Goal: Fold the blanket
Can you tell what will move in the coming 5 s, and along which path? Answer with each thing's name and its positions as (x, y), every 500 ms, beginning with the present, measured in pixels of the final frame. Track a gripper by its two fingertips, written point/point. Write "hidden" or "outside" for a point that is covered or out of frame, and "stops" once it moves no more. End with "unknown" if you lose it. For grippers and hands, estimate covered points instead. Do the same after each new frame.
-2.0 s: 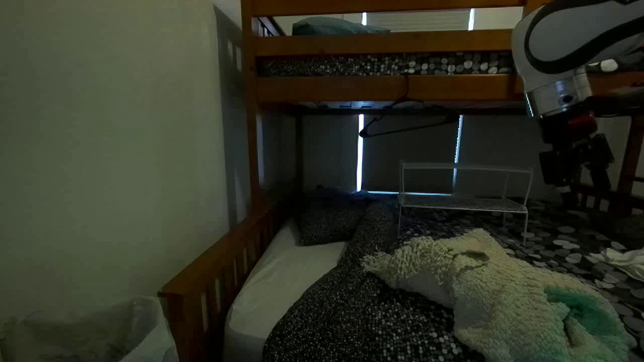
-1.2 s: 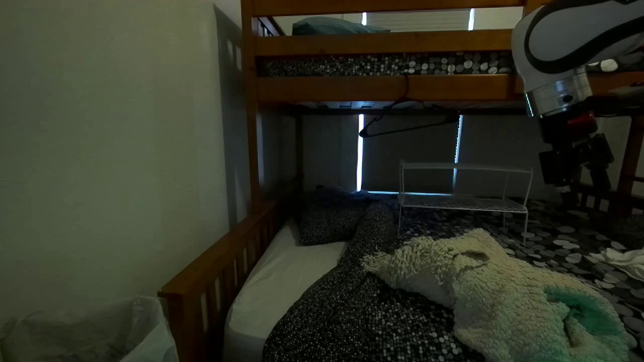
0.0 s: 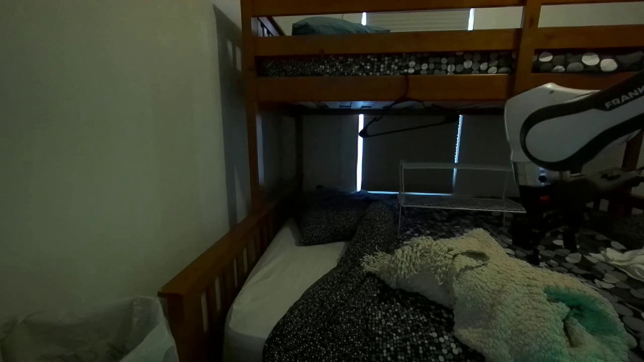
cream knitted blanket: (508, 294) (508, 294) (508, 294) (508, 294) (508, 294) (508, 294) (508, 295) (508, 295) (511, 293) (507, 283) (497, 269)
gripper: (569, 249)/(536, 263) (552, 262)/(522, 274) (549, 280)/(520, 293) (548, 306)/(520, 319) (556, 348)/(528, 360) (575, 350)/outside (567, 351)/outside (558, 361)/outside (556, 338)/(555, 338) (551, 273)/(551, 273) (547, 219)/(547, 219)

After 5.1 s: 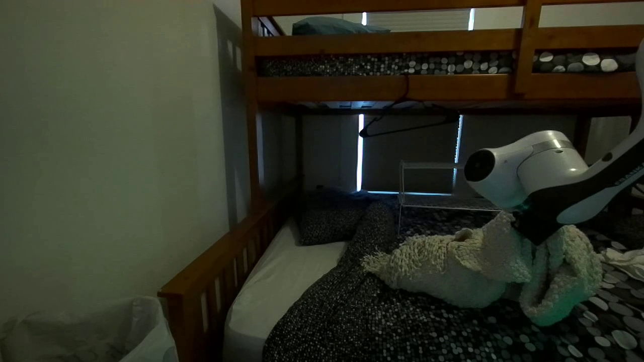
cream knitted blanket: (496, 267) (494, 267) (474, 250) (454, 248) (450, 252) stops
gripper: (547, 220)/(547, 220) (544, 222)/(544, 222) (502, 196)/(502, 196) (455, 201)/(455, 201) (447, 208)/(447, 208) (441, 218)/(441, 218) (426, 235)/(426, 235) (432, 241)/(432, 241) (428, 246)/(428, 246) (431, 232)/(420, 233) (432, 220)/(410, 221)

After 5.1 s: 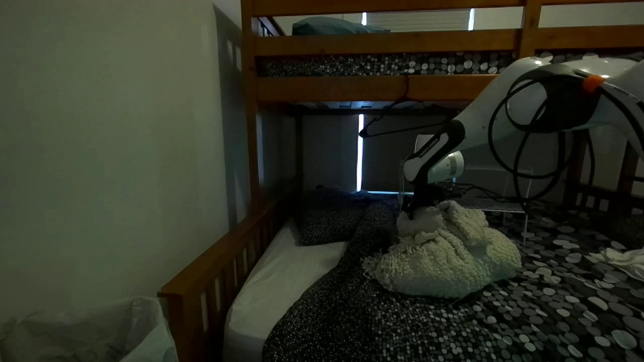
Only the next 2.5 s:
gripper: (433, 218)/(411, 220) (445, 202)/(423, 209) (447, 199)/(422, 206) (453, 206)/(428, 212) (479, 201)/(452, 208) (493, 186)/(471, 195)

